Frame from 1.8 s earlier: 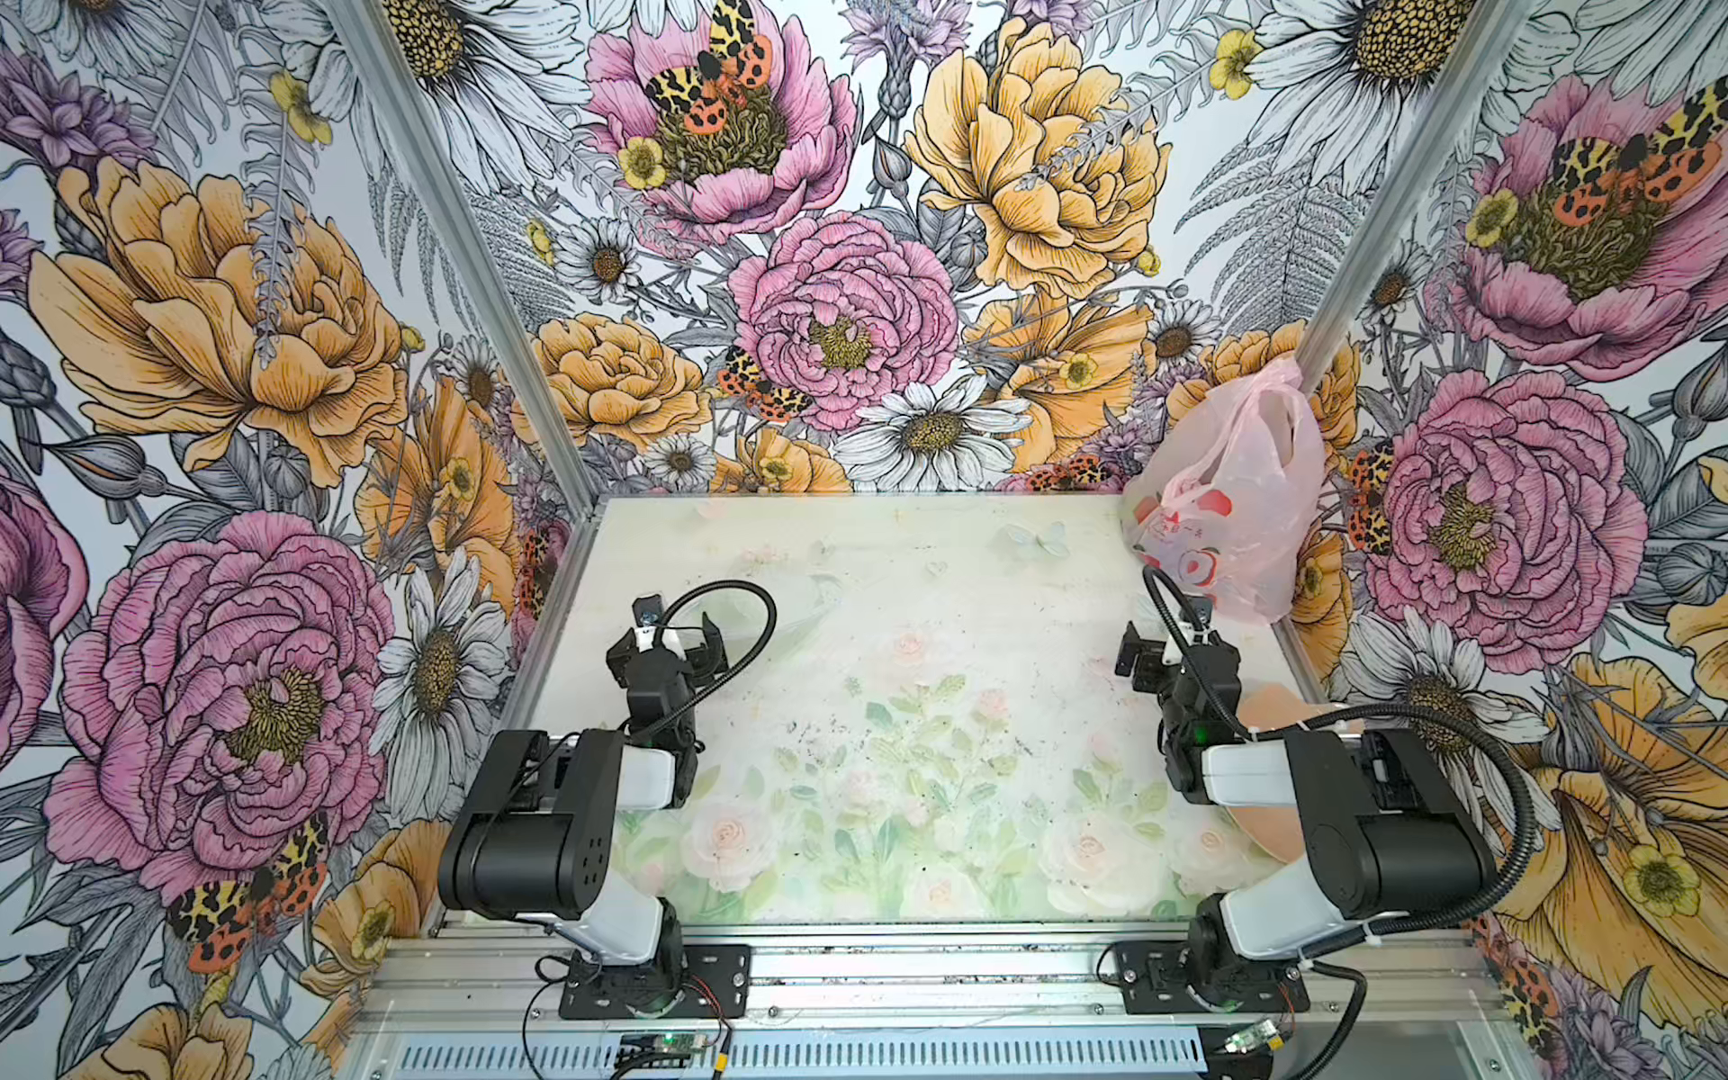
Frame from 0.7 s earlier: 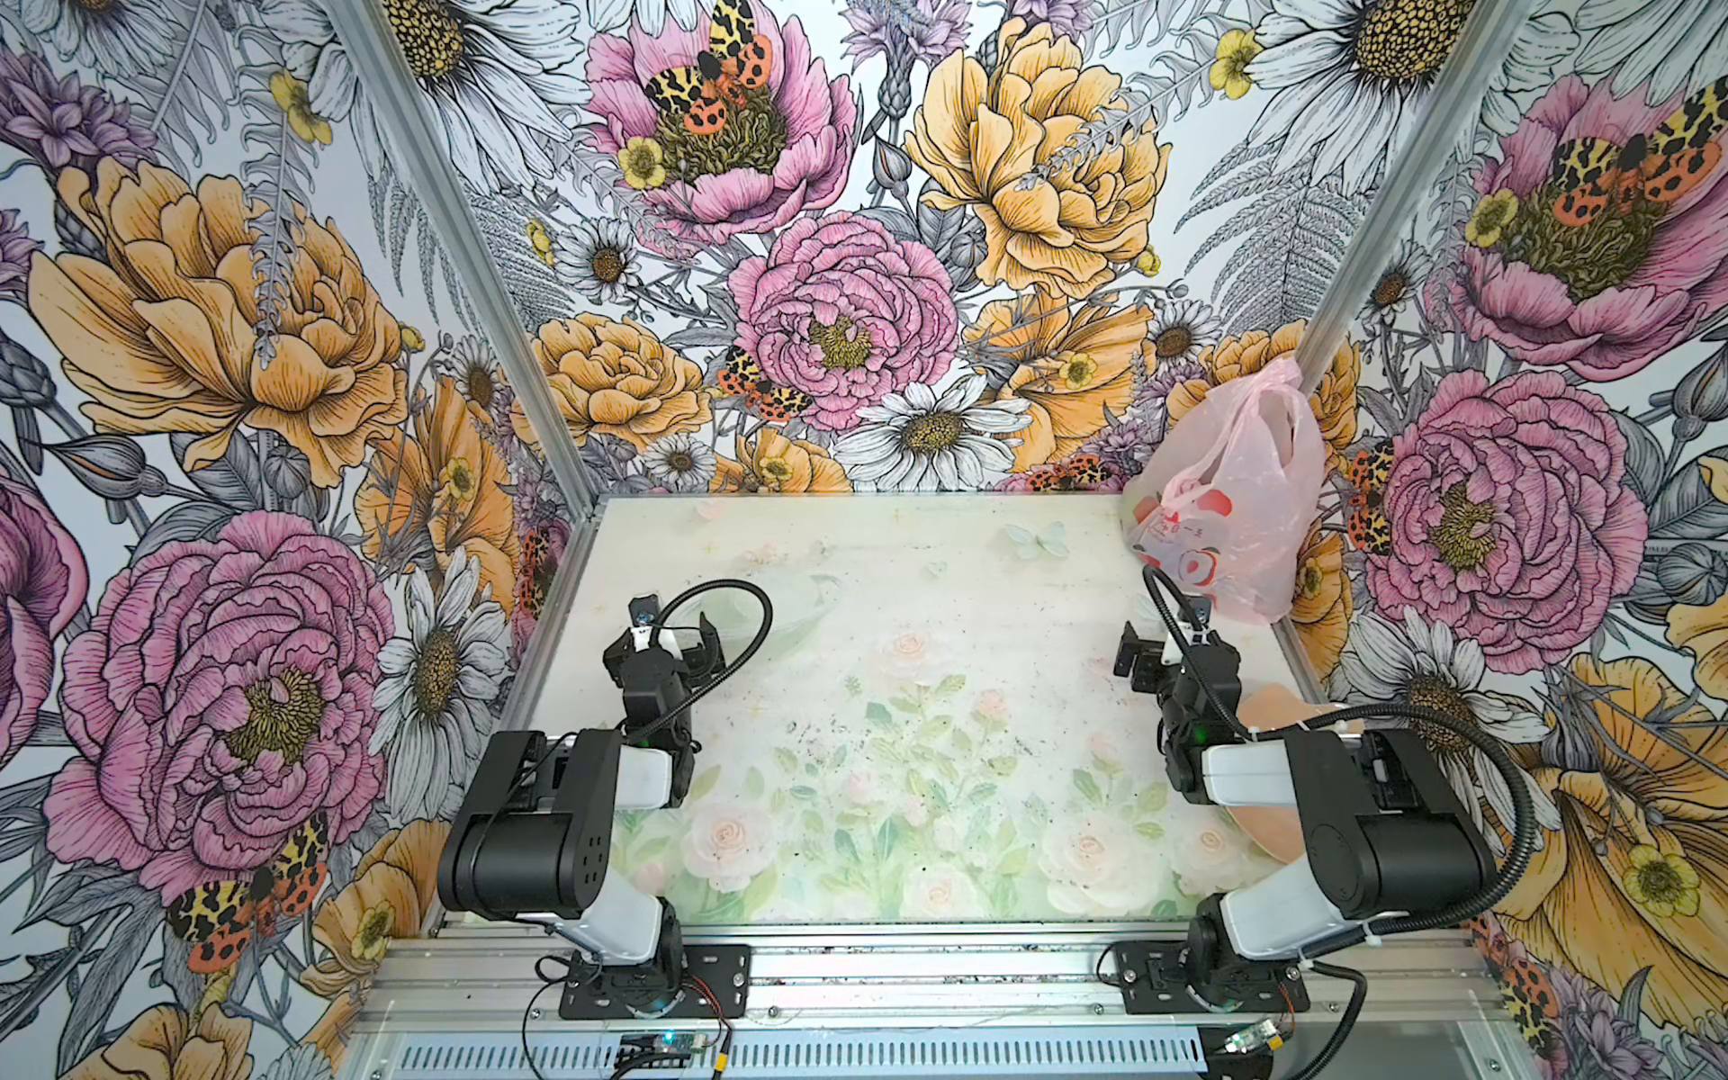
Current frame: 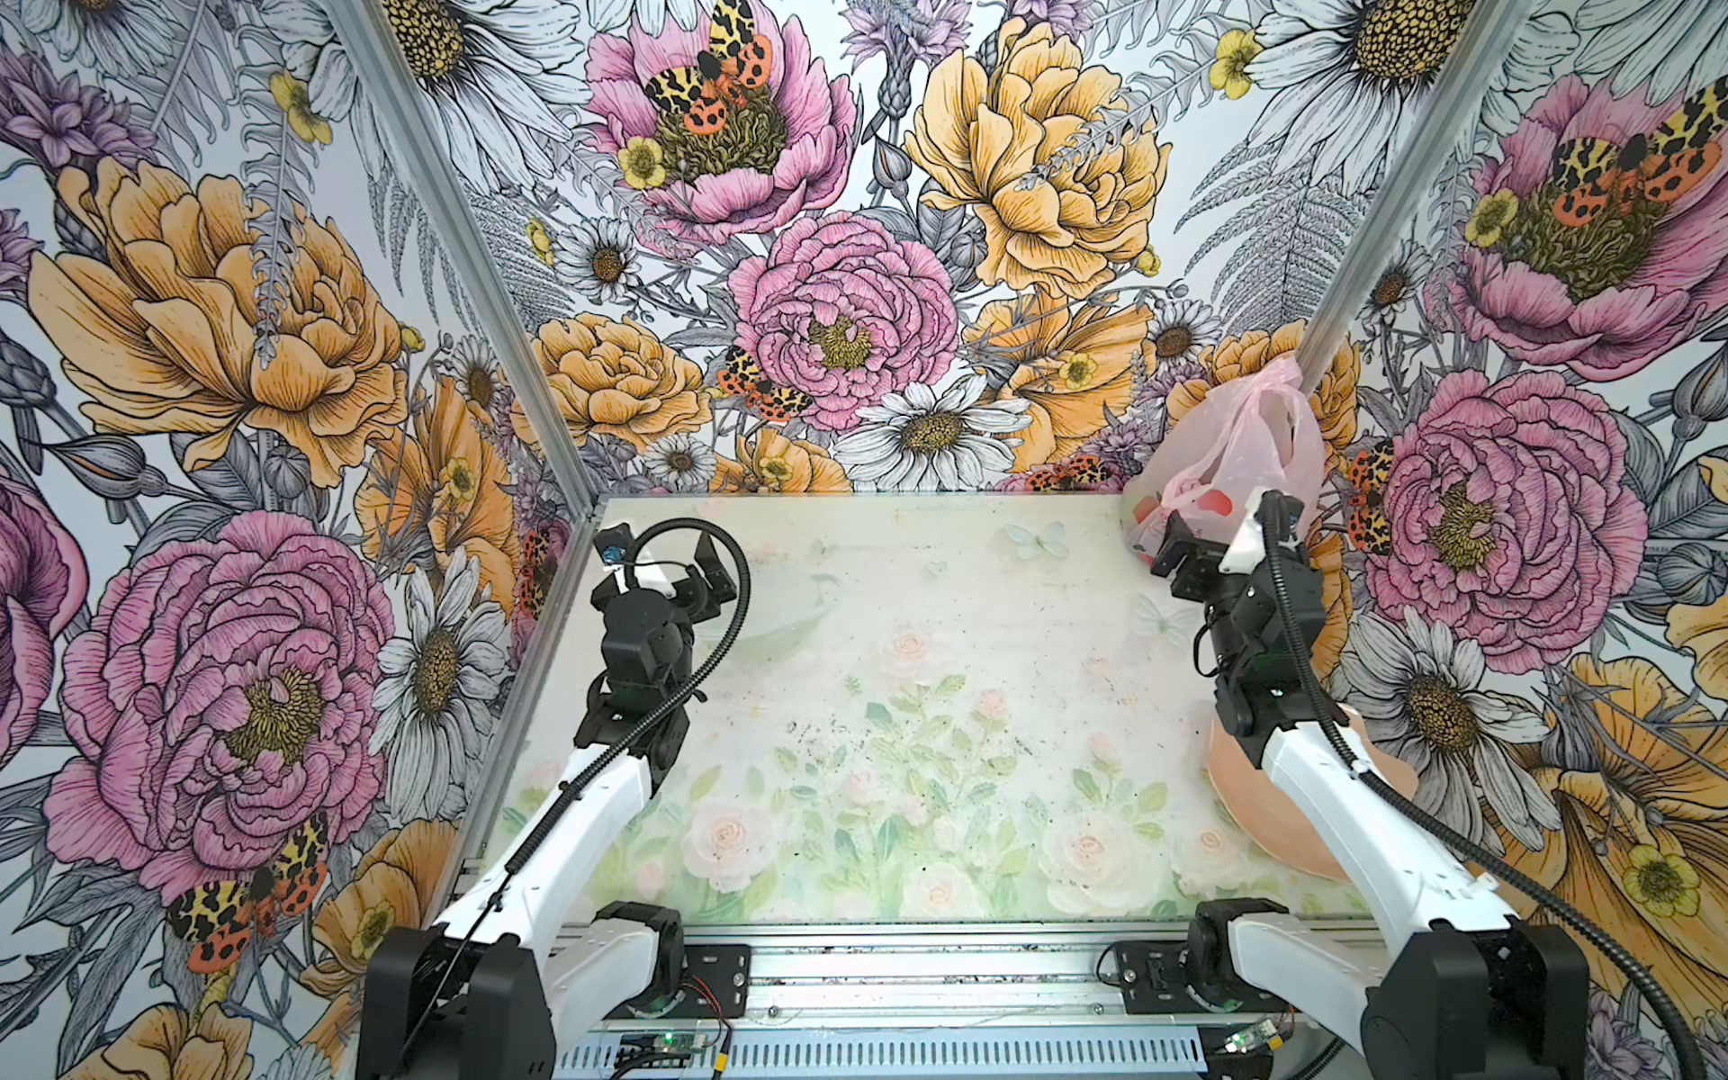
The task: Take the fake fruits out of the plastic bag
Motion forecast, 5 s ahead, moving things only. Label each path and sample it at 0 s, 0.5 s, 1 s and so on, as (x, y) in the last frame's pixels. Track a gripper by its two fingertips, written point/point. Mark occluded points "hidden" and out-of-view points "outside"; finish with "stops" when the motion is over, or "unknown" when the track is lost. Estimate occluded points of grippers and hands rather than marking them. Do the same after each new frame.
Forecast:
pink plastic bag of fake fruits: (1228, 497) (1228, 497) (1228, 497) (1223, 502) (1215, 507) (1197, 514) (1119, 539) (1039, 588) (1005, 611) stops
robot's left gripper: (633, 559)/(707, 536) (669, 577)/(720, 549) (725, 605)/(785, 590) (742, 638)/(803, 627) (768, 653)/(828, 645) (727, 655)/(791, 638) (666, 680)/(731, 651) (660, 690)/(724, 658) (682, 668)/(746, 640) (844, 585)/(920, 592) (925, 553)/(986, 570)
robot's right gripper: (1174, 518)/(1252, 536) (1288, 471)/(1337, 513) (1249, 379)/(1289, 422) (1245, 348)/(1279, 389) (1219, 369)/(1227, 378) (1148, 376)/(1150, 379) (988, 457)/(991, 457) (839, 586)/(845, 584) (882, 586)/(932, 568) (978, 607)/(1038, 587) (1014, 622)/(1085, 602)

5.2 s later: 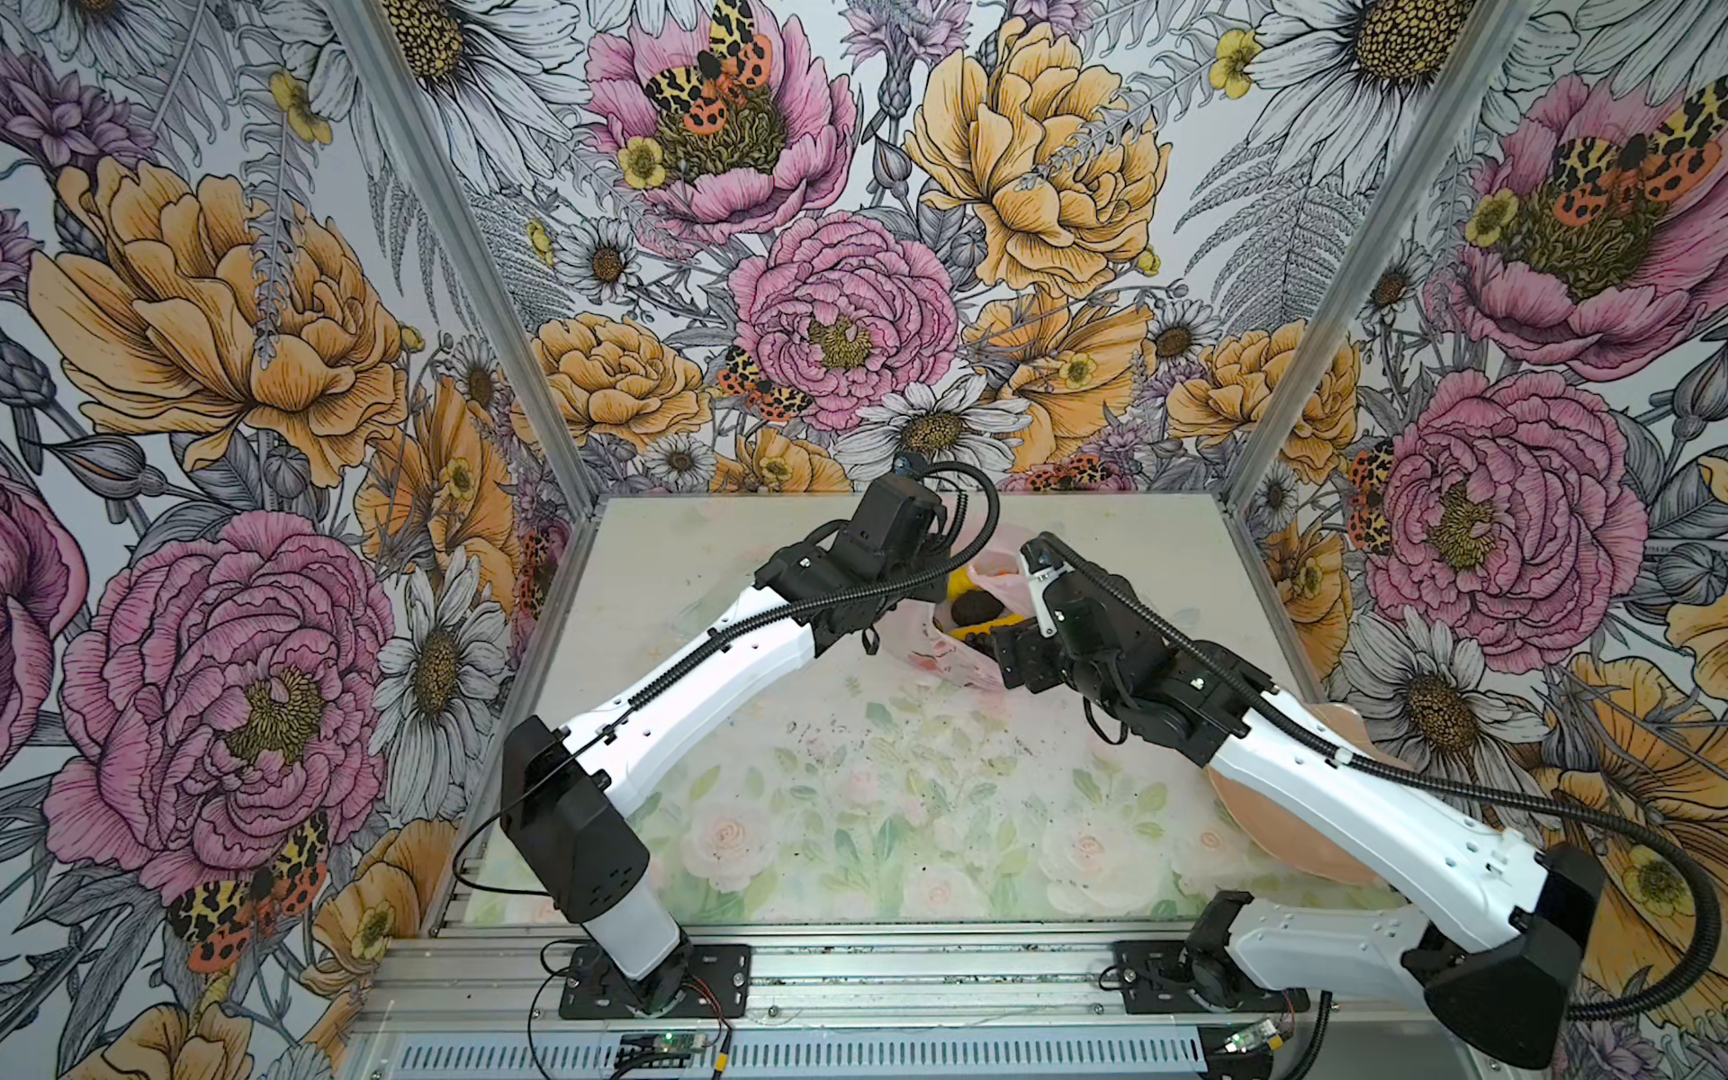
pink plastic bag of fake fruits: (994, 610) (975, 591) (977, 591) (933, 607) (889, 622) (855, 632) (865, 617) (875, 602) (886, 667) stops
robot's left gripper: (913, 549)/(946, 554) (894, 559)/(905, 558) (878, 546)/(880, 546) (838, 497)/(840, 496) (806, 523)/(808, 522) (790, 581)/(791, 580) (780, 614)/(782, 613) (749, 576)/(751, 575) (764, 714)/(765, 713) (723, 692)/(769, 670) (814, 646)/(872, 639)
robot's right gripper: (994, 633)/(1063, 607) (987, 585)/(1047, 562) (1054, 527)/(1073, 524) (1037, 485)/(1039, 485) (962, 515)/(1008, 509) (846, 664)/(905, 604) (862, 621)/(907, 580) (1006, 512)/(1008, 512) (1010, 680)/(1011, 680) (1001, 656)/(1002, 657) (998, 651)/(999, 652)

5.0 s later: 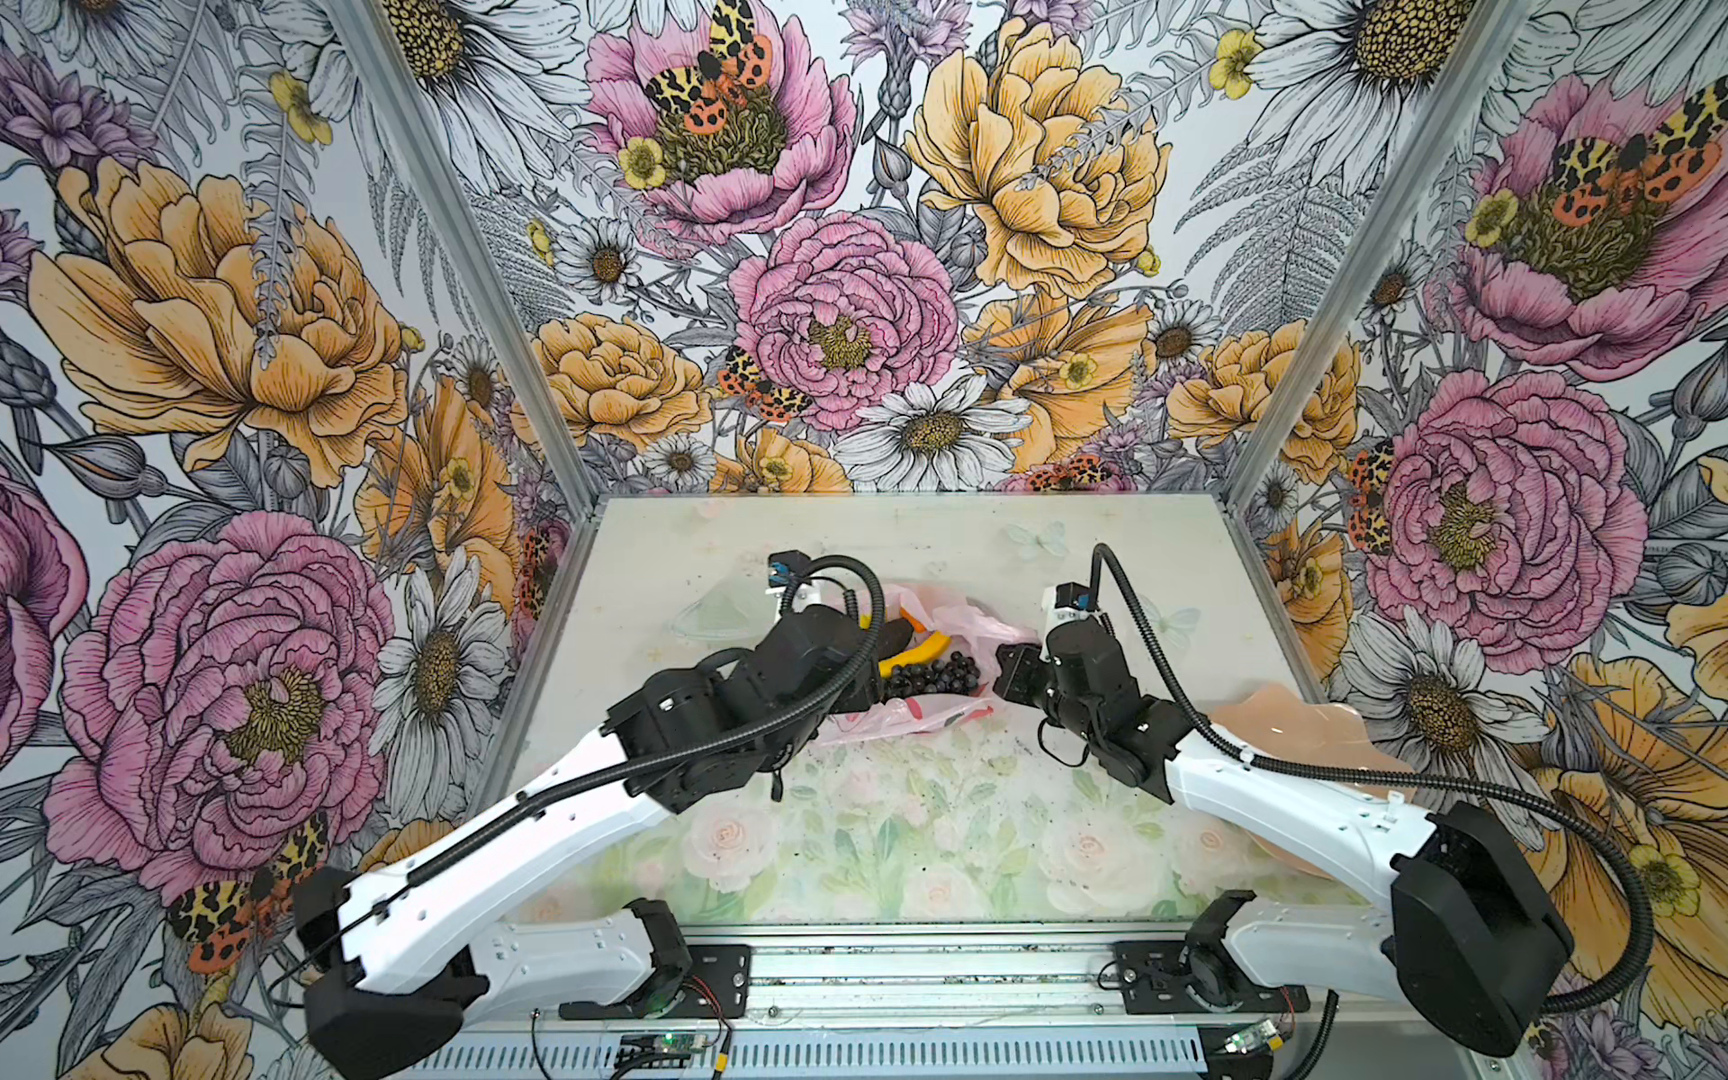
pink plastic bag of fake fruits: (888, 661) (891, 661) (909, 651) (920, 647) (909, 661) (906, 661) (903, 661) (915, 648) (894, 651) (932, 645) (918, 648)
robot's left gripper: (814, 646)/(872, 639) (809, 677)/(876, 668) (798, 680)/(842, 666) (798, 624)/(800, 623) (804, 681)/(805, 680) (792, 672)/(794, 671) (792, 672)/(794, 671) (806, 686)/(808, 685) (794, 692)/(796, 692) (823, 683)/(825, 683) (834, 694)/(836, 694)
robot's right gripper: (998, 651)/(999, 652) (1005, 644)/(1006, 645) (1005, 650)/(1006, 650) (1039, 607)/(1039, 608) (1016, 626)/(1046, 638) (991, 638)/(1046, 623) (964, 606)/(996, 592) (1040, 545)/(1042, 545) (1017, 569)/(1026, 572) (1049, 541)/(1111, 548) (973, 617)/(1029, 617)

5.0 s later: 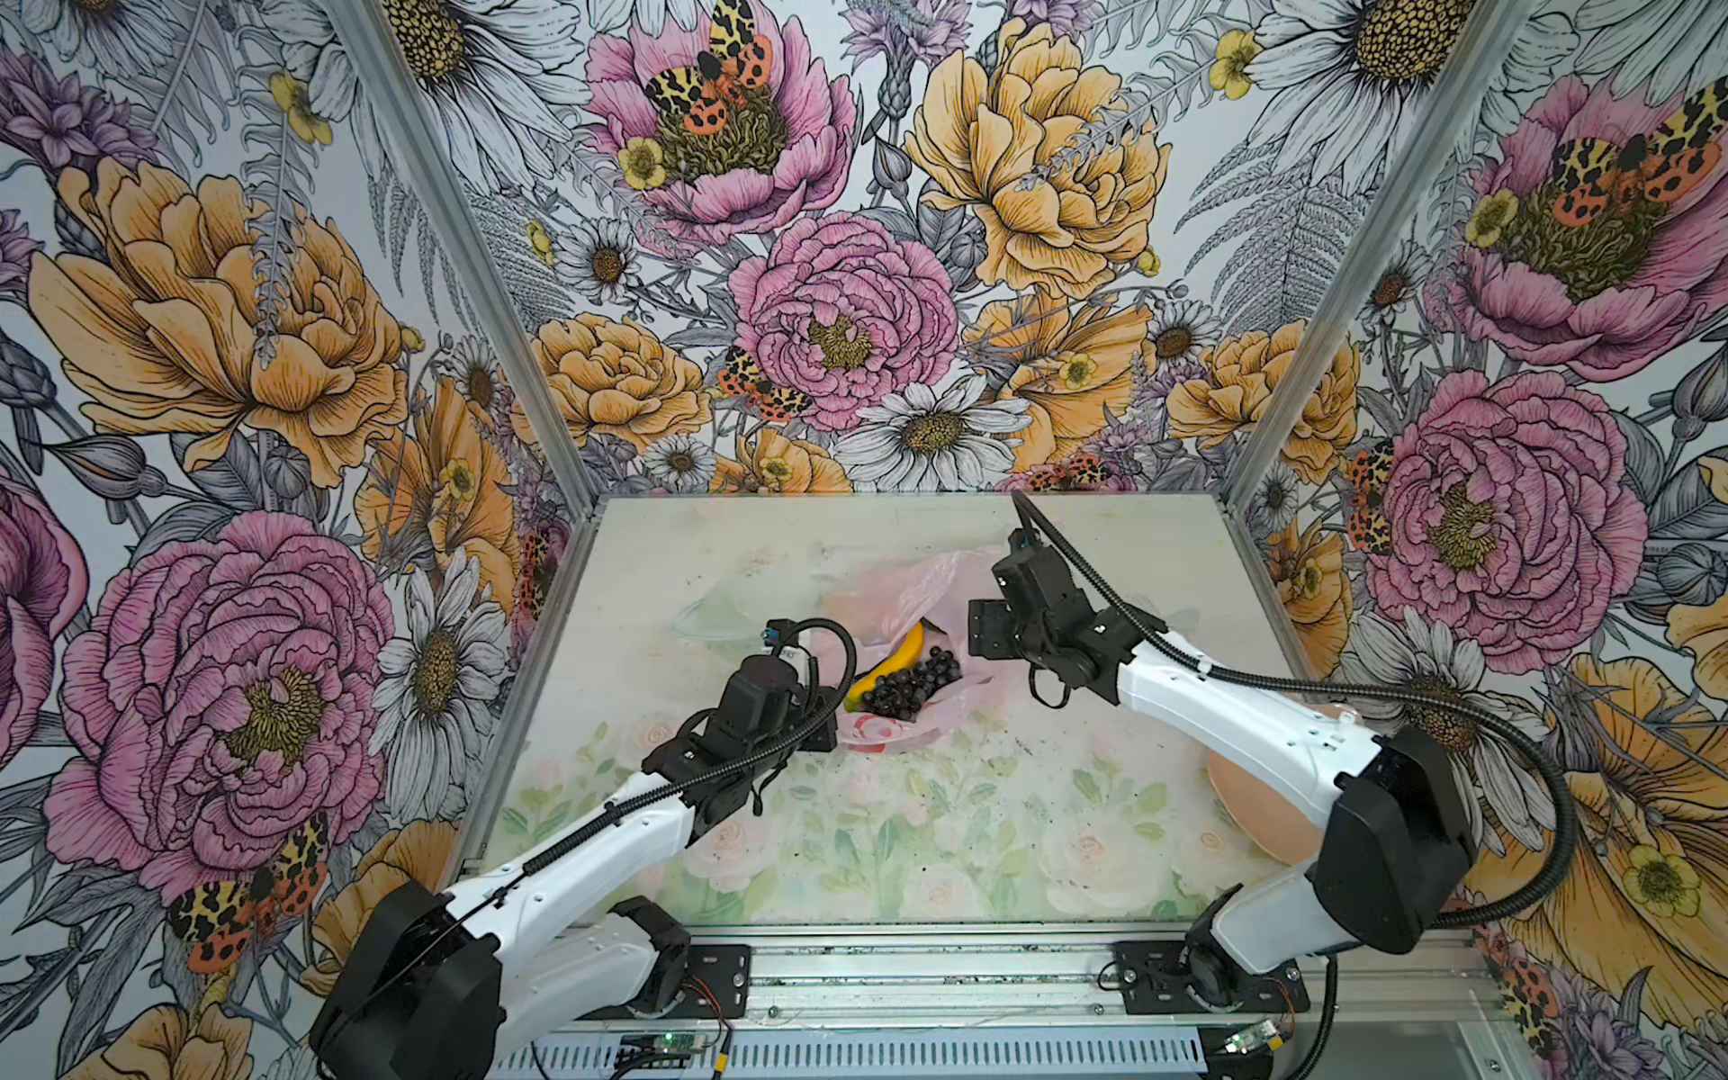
pink plastic bag of fake fruits: (918, 648) (904, 658) (891, 668) (877, 678) (909, 670) (931, 666) (913, 673) stops
robot's left gripper: (834, 694)/(836, 694) (834, 714)/(836, 713) (777, 689)/(778, 688) (744, 710)/(745, 708) (753, 708)/(795, 699) (761, 670)/(822, 678) (732, 646)/(734, 645) (771, 634)/(789, 629) (730, 652)/(783, 634) (771, 687)/(816, 672) (770, 733)/(773, 733)
robot's right gripper: (973, 617)/(1029, 617) (959, 658)/(1008, 662) (975, 625)/(977, 626) (999, 668)/(1000, 669) (1036, 645)/(1037, 646) (1040, 646)/(1041, 646) (1043, 654)/(1045, 654) (1024, 689)/(1058, 691) (1000, 651)/(1058, 632) (949, 670)/(994, 636) (979, 604)/(980, 603)

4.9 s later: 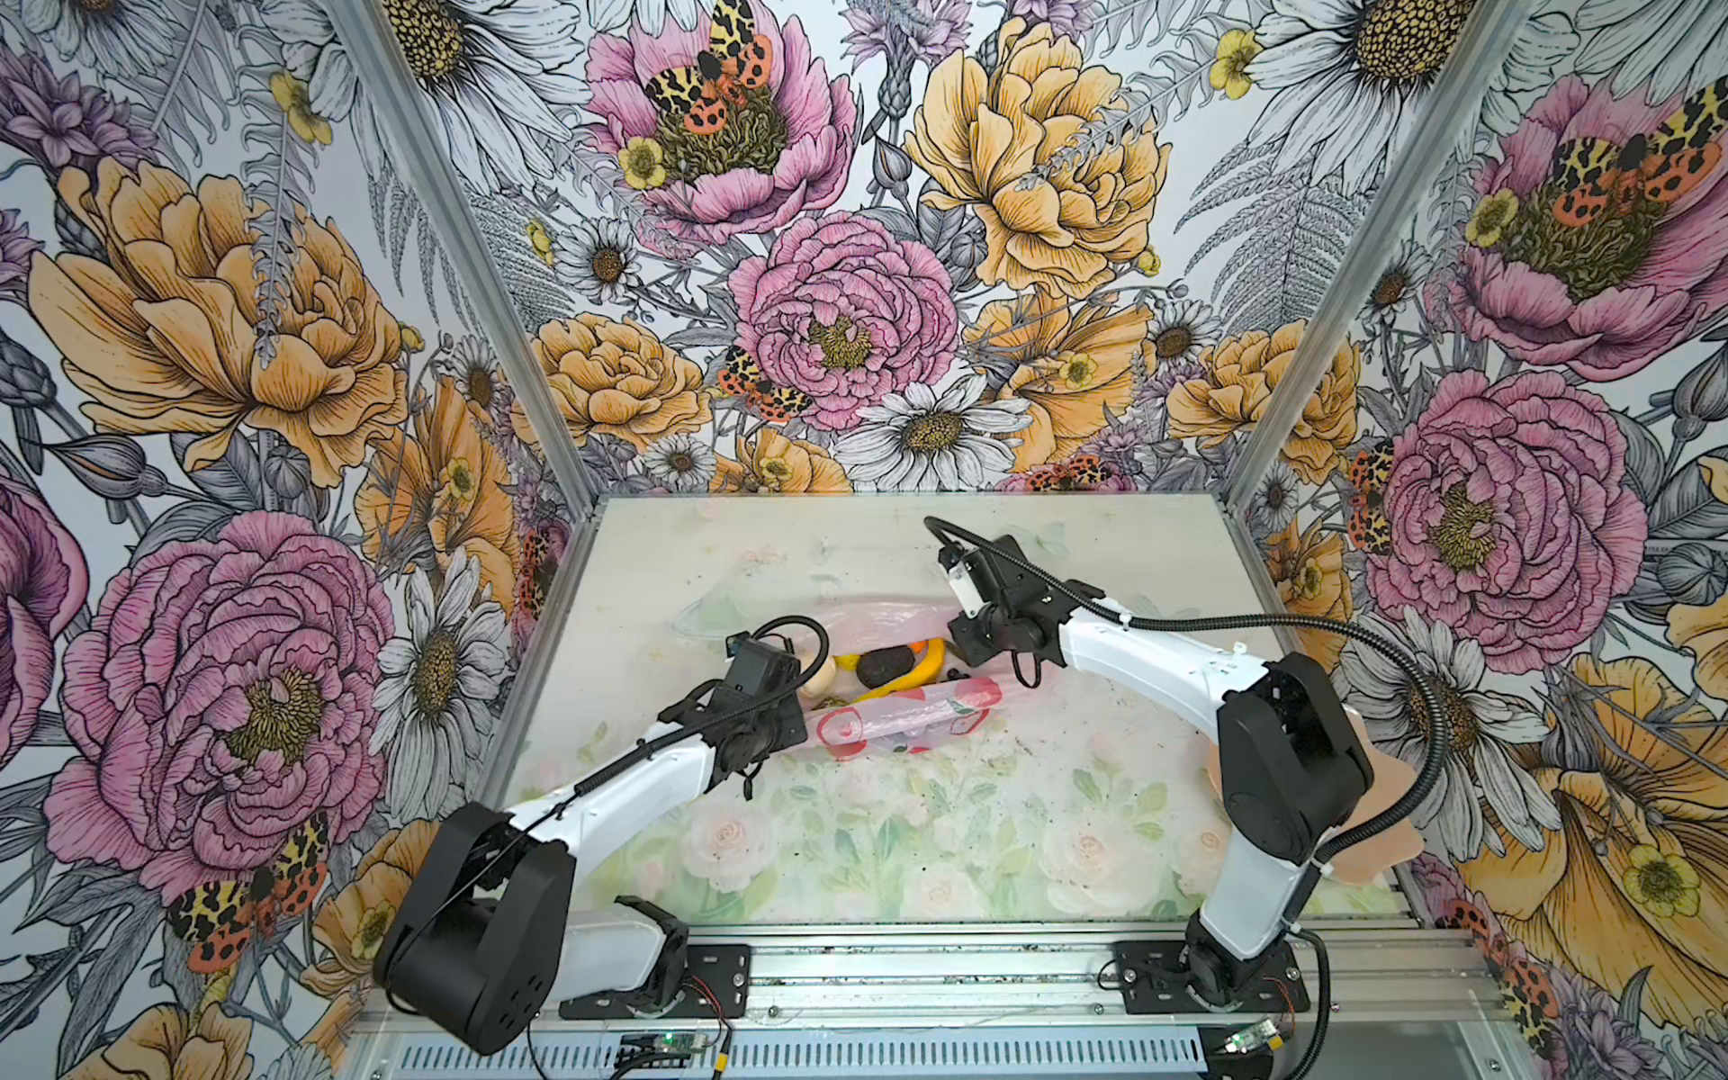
pink plastic bag of fake fruits: (899, 678) (902, 671) (904, 667) (913, 683) (886, 672) (841, 654) (838, 653) (833, 653) (823, 656) (820, 673) (815, 691)
robot's left gripper: (780, 720)/(783, 719) (765, 730)/(767, 729) (798, 727)/(800, 726) (795, 735)/(797, 734) (765, 736)/(766, 735) (748, 701)/(749, 700) (750, 720)/(772, 708) (713, 653)/(774, 634) (704, 652)/(725, 643) (713, 669)/(715, 668) (694, 699)/(696, 698)
robot's right gripper: (968, 628)/(971, 627) (967, 602)/(973, 602) (978, 609)/(1034, 607) (1034, 701)/(1041, 700) (998, 675)/(999, 675) (912, 613)/(913, 613) (933, 630)/(935, 630) (940, 626)/(942, 626) (944, 629)/(946, 629) (923, 641)/(924, 641) (927, 665)/(928, 665)

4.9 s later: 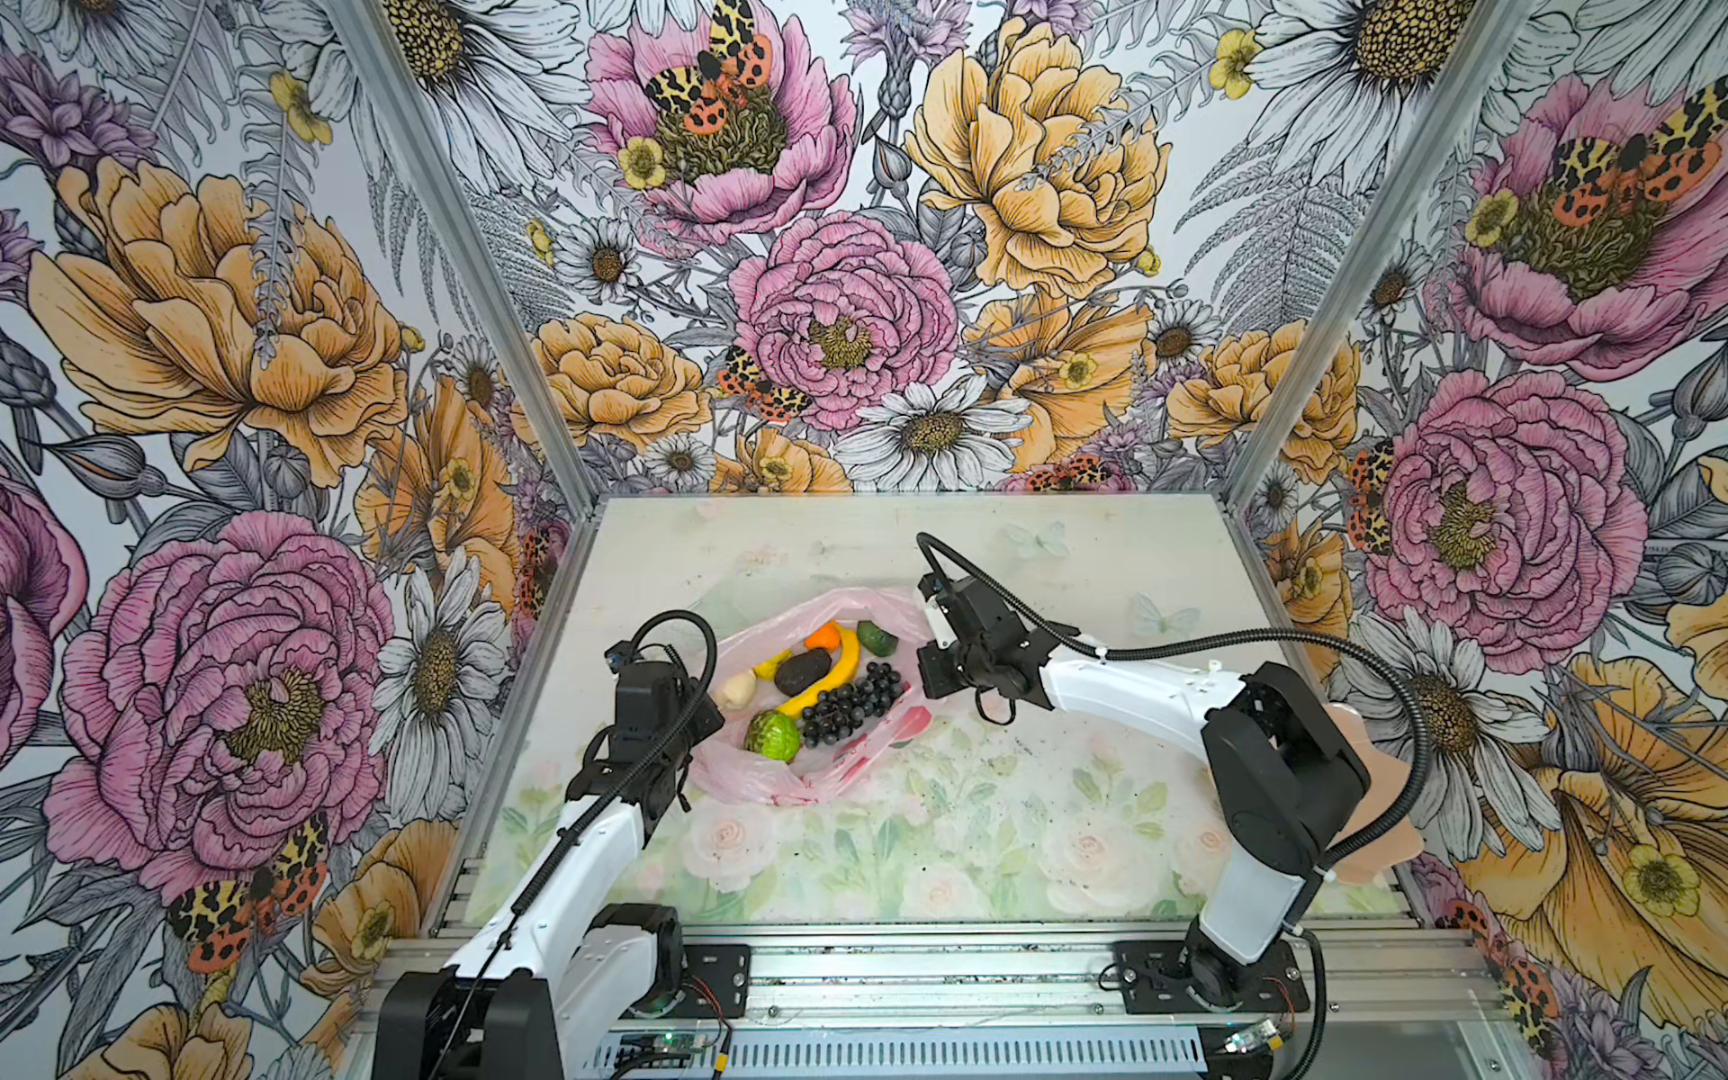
peach scalloped bowl: (1312, 783) (1312, 783) (1312, 783) (1312, 783) (1312, 783) (1309, 779) (1295, 765) (1232, 735) (1129, 743) (1059, 747) (1050, 744)
robot's left gripper: (696, 696)/(697, 695) (696, 675)/(698, 674) (717, 681)/(719, 680) stops
robot's right gripper: (925, 662)/(926, 661) (923, 639)/(924, 639) (917, 646)/(974, 633) (1100, 621)/(1172, 635) (1196, 702)/(1256, 725) (1205, 726)/(1235, 735) (1202, 721)/(1212, 723) (1127, 708)/(1132, 707) (1007, 724)/(1013, 722) (958, 754)/(992, 735) (1073, 625)/(1127, 632)

